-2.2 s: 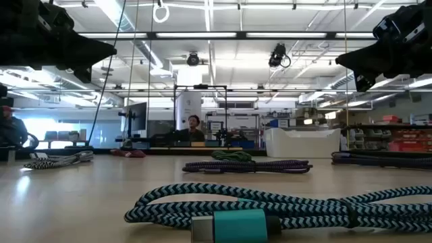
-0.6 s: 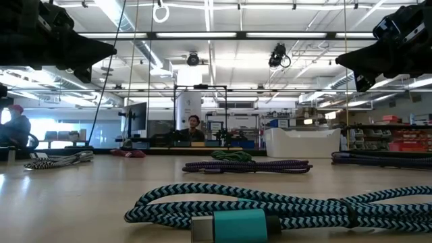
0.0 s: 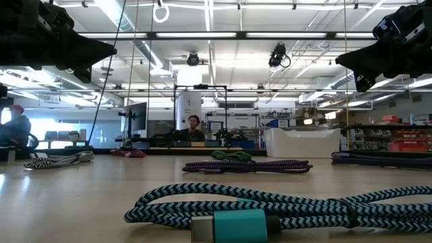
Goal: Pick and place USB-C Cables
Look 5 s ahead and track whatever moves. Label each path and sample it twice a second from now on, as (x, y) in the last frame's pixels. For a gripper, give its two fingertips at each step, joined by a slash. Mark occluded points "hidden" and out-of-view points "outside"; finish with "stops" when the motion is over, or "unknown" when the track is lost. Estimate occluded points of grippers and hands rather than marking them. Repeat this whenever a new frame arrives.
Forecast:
red coiled cable: (128, 153) (128, 153) (128, 153) (128, 153) (128, 153) (128, 153) (129, 153) (140, 143) (172, 85) (200, 18) (200, 15)
robot's left gripper: (116, 51)/(115, 49) (116, 51)/(115, 49) (115, 33)/(113, 30) (123, 34)/(123, 34) (138, 76)/(139, 76) (115, 126)/(129, 126) (117, 152)/(136, 151) (131, 157)/(133, 157) (190, 82)/(191, 81) (208, 10)/(208, 8) (208, 10)/(208, 8)
robot's right gripper: (338, 63)/(337, 64) (338, 63)/(337, 64) (334, 66)/(333, 66) (333, 51)/(332, 51) outside (349, 28)/(348, 29) (342, 21)/(342, 22) (312, 23)/(313, 23) (289, 12)/(290, 13) (244, 6)/(244, 19) outside/(220, 17)

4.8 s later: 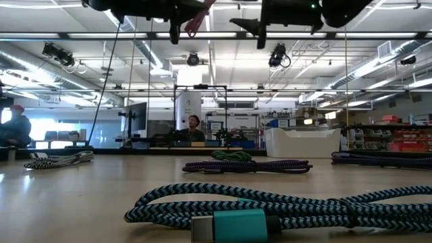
red coiled cable: (200, 16) (200, 15) (244, 38) (276, 75) (294, 129) hidden hidden hidden hidden hidden hidden
black and white braided cable: (59, 160) (59, 160) (59, 160) (59, 160) (59, 160) (59, 160) (59, 160) (59, 160) (60, 160) (78, 152) (160, 103)
robot's left gripper: (208, 10)/(208, 8) (208, 12)/(208, 9) (206, 23)/(207, 15) (201, 41)/(204, 26) (201, 41)/(204, 28) (202, 40)/(205, 27) (196, 54)/(200, 43) (94, 98)/(105, 96) (61, 151)/(96, 149) (89, 162)/(97, 161) (186, 92)/(188, 90)
robot's right gripper: outside/(230, 19) outside/(208, 8) (216, 3)/(217, 5) (279, 81)/(279, 81) (287, 134)/(287, 134) (288, 143)/(285, 140) (276, 81)/(279, 83) (282, 45)/(283, 51) (280, 43)/(281, 49) (285, 25)/(287, 31) (282, 31)/(282, 41)

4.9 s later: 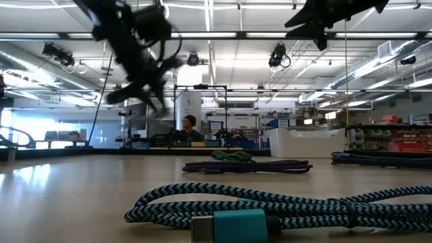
black and white braided cable: (149, 119) (207, 41) (213, 30) (219, 27) (280, 50) (300, 119) hidden hidden hidden hidden hidden
robot's left gripper: (165, 115)/(168, 113) (213, 28)/(214, 25) (216, 15)/(217, 12) (218, 8)/(221, 3) (208, 18)/(214, 4) (209, 17)/(214, 6) (210, 15)/(215, 4) (210, 16)/(215, 4) (206, 28)/(211, 18) (221, 101)/(221, 96) (232, 147)/(227, 152)
robot's right gripper: (285, 27)/(286, 36) (250, 25)/(248, 45) (213, 21)/(214, 38) (217, 21)/(217, 22) (280, 55)/(280, 55) (299, 118)/(299, 118) (307, 145)/(306, 145) (305, 144)/(303, 142) (287, 79)/(290, 81) (300, 48)/(303, 54) (303, 46)/(305, 54)

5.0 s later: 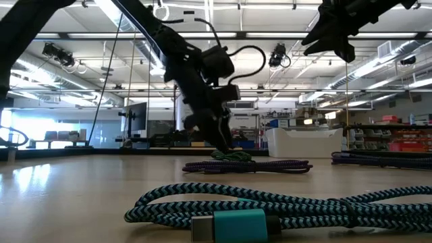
green braided cable: (232, 157) (228, 154) (245, 76) (245, 73) (252, 70) (309, 97) hidden hidden hidden hidden hidden
robot's left gripper: (232, 147)/(227, 152) (228, 152)/(228, 152) (246, 75)/(246, 74) (247, 72)/(248, 71) (246, 73)/(248, 70) (229, 52)/(234, 41) (222, 22)/(226, 10) (224, 19)/(229, 8) (225, 17)/(230, 7) (174, 34)/(177, 25) (127, 41)/(123, 31)
robot's right gripper: (303, 46)/(305, 54) (303, 45)/(305, 52) (271, 52)/(271, 62) (259, 77)/(255, 81) (266, 75)/(266, 75) (317, 98)/(317, 98) (297, 126)/(297, 126) (299, 137)/(300, 137) (298, 114)/(301, 114) (286, 47)/(288, 53) (291, 42)/(294, 50)

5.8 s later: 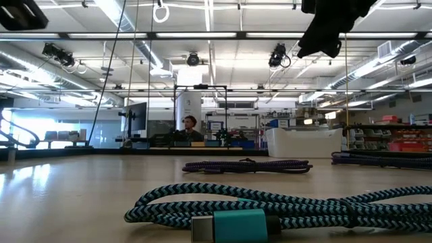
teal braided cable: hidden hidden hidden (62, 146) (223, 45) (226, 35) (229, 24) (232, 14) (230, 15) (257, 18) (287, 102)
robot's left gripper: outside outside outside (48, 153)/(46, 152) (230, 48)/(231, 46) outside outside (235, 8)/(236, 5) (233, 12)/(235, 9) (222, 28)/(226, 18) (213, 33)/(217, 23)
robot's right gripper: (301, 48)/(301, 57) (315, 34)/(312, 45) (324, 6)/(321, 19) outside outside/(307, 1) outside/(265, 14) outside/(238, 3) outside/(236, 5) (235, 3)/(235, 4) (258, 15)/(258, 15) (283, 103)/(283, 103)

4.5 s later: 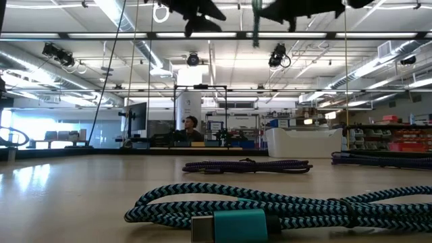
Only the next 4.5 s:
teal braided cable: (257, 18) (287, 102) hidden hidden hidden hidden hidden hidden hidden hidden
purple braided cable: (383, 161) (383, 161) (383, 161) (383, 161) (383, 161) (383, 161) (381, 160) (338, 120) (293, 97) hidden
robot's left gripper: (222, 28)/(226, 18) (213, 33)/(217, 23) (214, 32)/(218, 23) (215, 31)/(219, 22) (188, 33)/(191, 26) (184, 37)/(186, 30) (180, 39)/(182, 32) (179, 39)/(182, 31) (189, 31)/(192, 24) (190, 32)/(195, 24)
robot's right gripper: (258, 15)/(258, 15) (283, 103)/(283, 103) (293, 141)/(292, 141) (299, 133)/(298, 132) (298, 67)/(300, 74) (373, 131)/(386, 140) (377, 173)/(380, 173) (341, 139)/(342, 139) (279, 84)/(279, 84) (295, 133)/(294, 132)

